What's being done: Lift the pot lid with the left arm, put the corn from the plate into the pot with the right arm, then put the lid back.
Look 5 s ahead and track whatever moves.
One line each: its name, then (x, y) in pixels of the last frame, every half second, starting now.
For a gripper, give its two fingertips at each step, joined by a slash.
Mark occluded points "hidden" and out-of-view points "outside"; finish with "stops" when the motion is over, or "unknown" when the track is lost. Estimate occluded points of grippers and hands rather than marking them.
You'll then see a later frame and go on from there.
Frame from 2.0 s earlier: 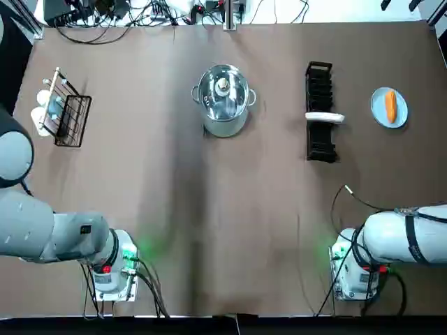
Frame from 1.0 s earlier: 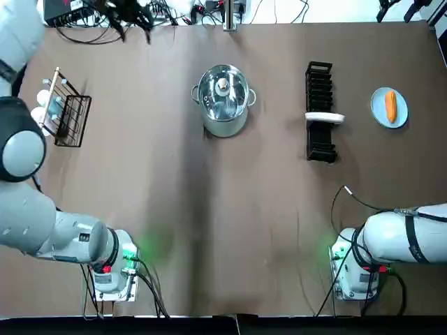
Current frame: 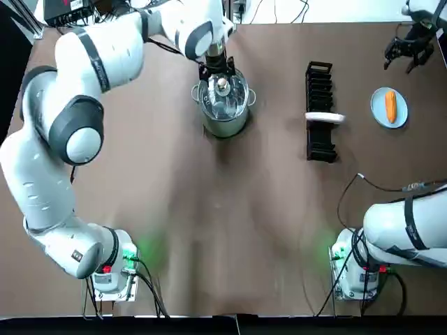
glass pot lid: (223, 92) (223, 92) (223, 92) (223, 92) (223, 92) (223, 92) (223, 92) (208, 75) (191, 54) (161, 42) (131, 45)
orange corn cob: (390, 106) (390, 106) (390, 106) (390, 106) (390, 105) (377, 82) (359, 52) (335, 51) (310, 54) (276, 63) (242, 79)
left gripper: (207, 85)/(230, 83) (213, 89)/(234, 88) (213, 86)/(233, 85) (215, 87)/(231, 85) (217, 88)/(230, 86) (217, 88)/(229, 87) (217, 88)/(229, 87) (202, 68)/(214, 66) (184, 45)/(196, 43) (151, 32)/(165, 30) (120, 36)/(134, 34)
right gripper: (385, 68)/(407, 73) (393, 90)/(412, 94) (387, 102)/(402, 106) (386, 103)/(398, 105) (386, 102)/(395, 103) (372, 78)/(382, 79) (354, 47)/(365, 48) (330, 46)/(341, 46) (305, 49)/(316, 49) (271, 58)/(282, 58) (238, 73)/(248, 74)

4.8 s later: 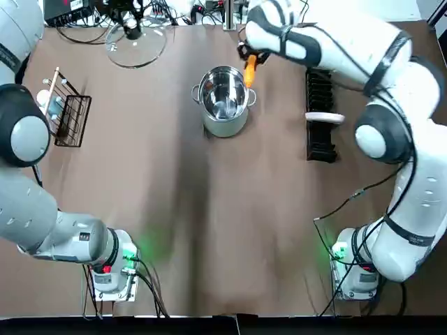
glass pot lid: (136, 43) (124, 48) (122, 49) (122, 49) (127, 49) (151, 51) (191, 64) (212, 82) (217, 88) (221, 93) (222, 93)
orange corn cob: (249, 71) (231, 90) (227, 102) (227, 106) (231, 106) (237, 105) stops
left gripper: (126, 33)/(139, 32) (113, 39)/(127, 37) (111, 40)/(125, 38) (112, 40)/(126, 38) (116, 41)/(130, 39) (141, 43)/(154, 41) (182, 58)/(195, 56) (205, 75)/(217, 73) (211, 82)/(223, 80) (216, 87)/(228, 86) (217, 88)/(229, 86)
right gripper: (245, 66)/(255, 67) (227, 83)/(237, 85) (223, 96)/(233, 98) (219, 99)/(234, 101) (221, 85)/(241, 89) (253, 46)/(273, 51) (308, 21)/(331, 23) (343, 12)/(367, 12) (350, 18)/(374, 16) (356, 24)/(381, 21) (361, 26)/(387, 22)

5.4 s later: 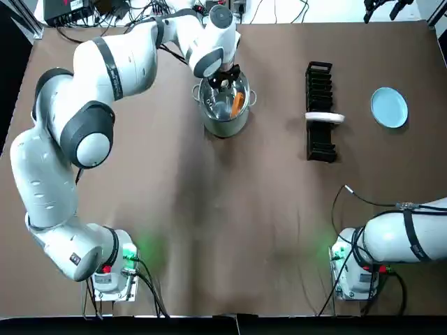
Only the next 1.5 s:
left gripper: (219, 89)/(230, 87) (198, 63)/(221, 58) (155, 32)/(180, 27) (131, 29)/(156, 29)

